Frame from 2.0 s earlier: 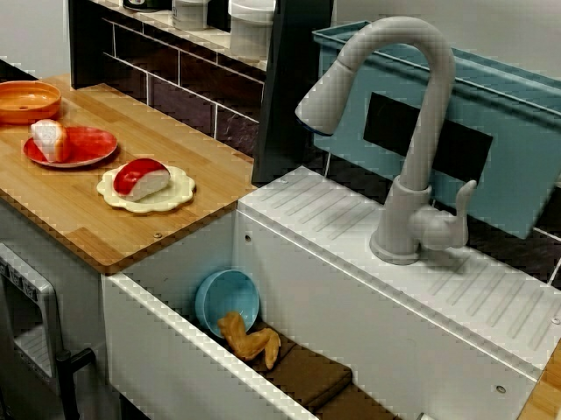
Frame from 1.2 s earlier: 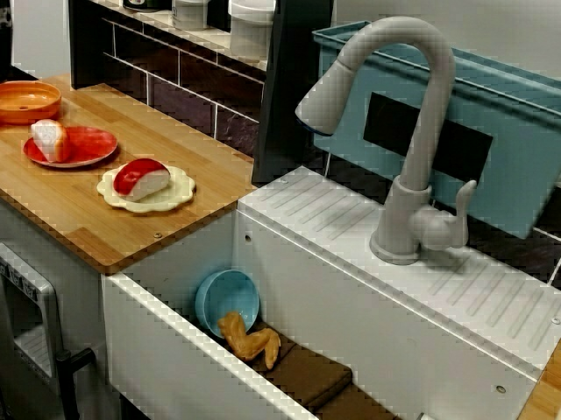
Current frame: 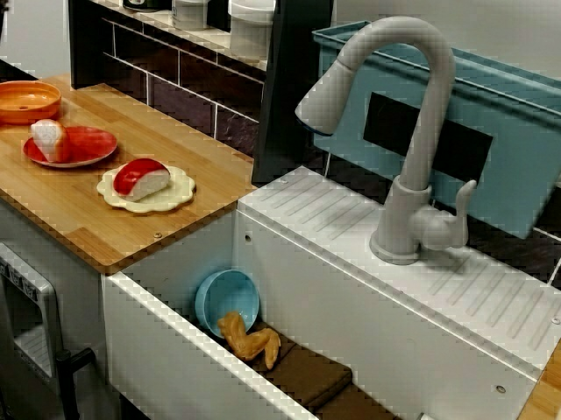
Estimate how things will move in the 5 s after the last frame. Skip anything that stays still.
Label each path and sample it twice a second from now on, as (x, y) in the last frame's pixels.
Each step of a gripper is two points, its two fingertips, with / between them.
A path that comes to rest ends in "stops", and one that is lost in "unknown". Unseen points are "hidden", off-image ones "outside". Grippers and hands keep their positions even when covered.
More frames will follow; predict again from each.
black robot gripper: (0, 54)/(0, 46) (0, 70)/(11, 60) (0, 82)/(41, 72) (0, 88)/(48, 77) (1, 97)/(51, 85) (8, 95)/(59, 83) (10, 94)/(61, 82) (11, 93)/(61, 81) (12, 90)/(60, 77) (20, 100)/(66, 87) (30, 115)/(75, 100)

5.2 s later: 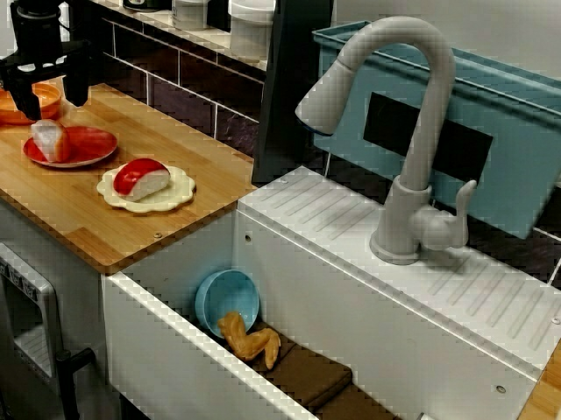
orange and white salmon sushi: (52, 141) (52, 141) (52, 141) (53, 141) (56, 132) (58, 111) (63, 98) (71, 107) (73, 118) (71, 121) (75, 131)
black robot gripper: (34, 120)/(78, 105) (34, 134)/(81, 121) (34, 142)/(82, 131) (36, 142)/(80, 132) (41, 133)/(76, 125) (42, 111)/(77, 104) (45, 97)/(81, 90) (50, 105)/(86, 98) (50, 113)/(87, 106) (50, 117)/(86, 109) (53, 127)/(90, 120)

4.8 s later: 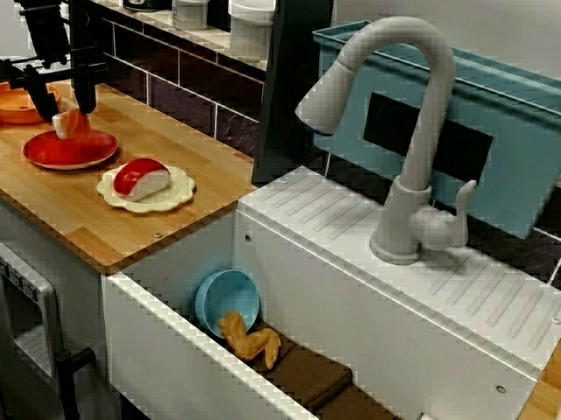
orange and white salmon sushi: (72, 124) (78, 142) (79, 146) (77, 146) stops
black robot gripper: (51, 121)/(87, 113) (57, 138)/(94, 131) (54, 135)/(97, 128) (45, 127)/(96, 121) (30, 104)/(81, 102) (28, 114)/(80, 114) (33, 113)/(85, 115) (52, 112)/(101, 118) (70, 111)/(118, 121) (83, 119)/(129, 132) (93, 132)/(135, 148)

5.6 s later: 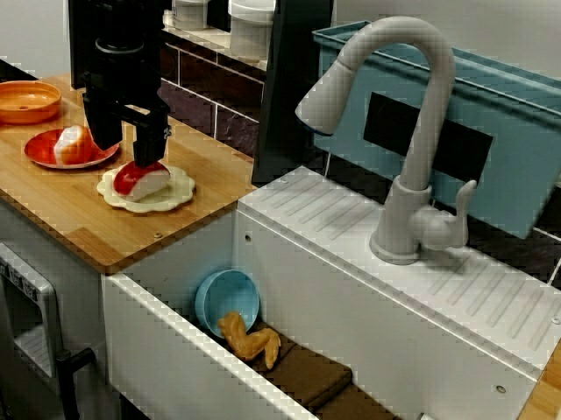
red and white tuna sushi: (141, 179) (141, 179) (141, 179) (141, 178) (141, 178) (140, 177) (140, 177) (134, 175) (126, 165) (118, 147) (106, 126)
cream scalloped plate: (146, 187) (146, 187) (146, 187) (146, 187) (146, 187) (146, 187) (146, 187) (145, 187) (139, 183) stops
black robot gripper: (105, 148)/(144, 167) (105, 149)/(144, 167) (107, 152)/(146, 169) (109, 155)/(148, 170) (110, 158)/(150, 171) (116, 159)/(154, 173) (120, 161)/(160, 177) (109, 172)/(149, 185) (105, 165)/(141, 177) (100, 147)/(134, 158) (89, 127)/(124, 136)

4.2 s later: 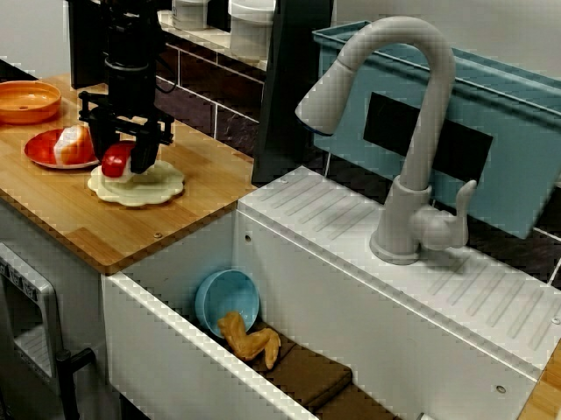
red and white tuna sushi: (123, 161) (115, 138) (99, 118) (85, 105) (65, 100) (53, 105) (45, 114) (47, 130) stops
black robot gripper: (103, 160)/(138, 172) (98, 138)/(132, 148) (82, 119)/(117, 128) (68, 105)/(102, 114) (49, 100)/(83, 110) (37, 104)/(70, 116) (29, 113)/(62, 126) (22, 116)/(62, 129) (21, 108)/(64, 118) (34, 106)/(77, 116) (47, 104)/(90, 113)

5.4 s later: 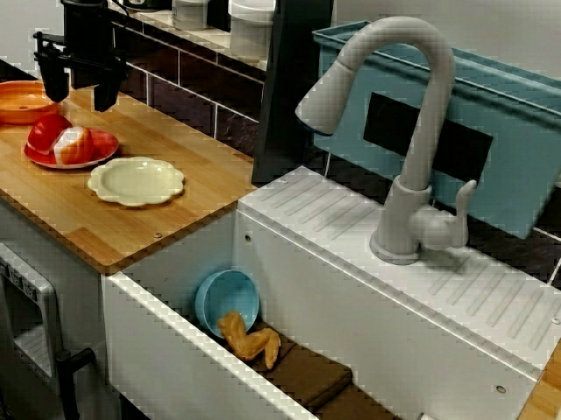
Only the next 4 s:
black robot gripper: (57, 102)/(101, 111) (74, 100)/(117, 113) (86, 104)/(129, 120) (94, 117)/(135, 135) (96, 144)/(136, 164) (96, 152)/(136, 172) (95, 152)/(135, 173) (99, 162)/(130, 179) (104, 169)/(125, 181)

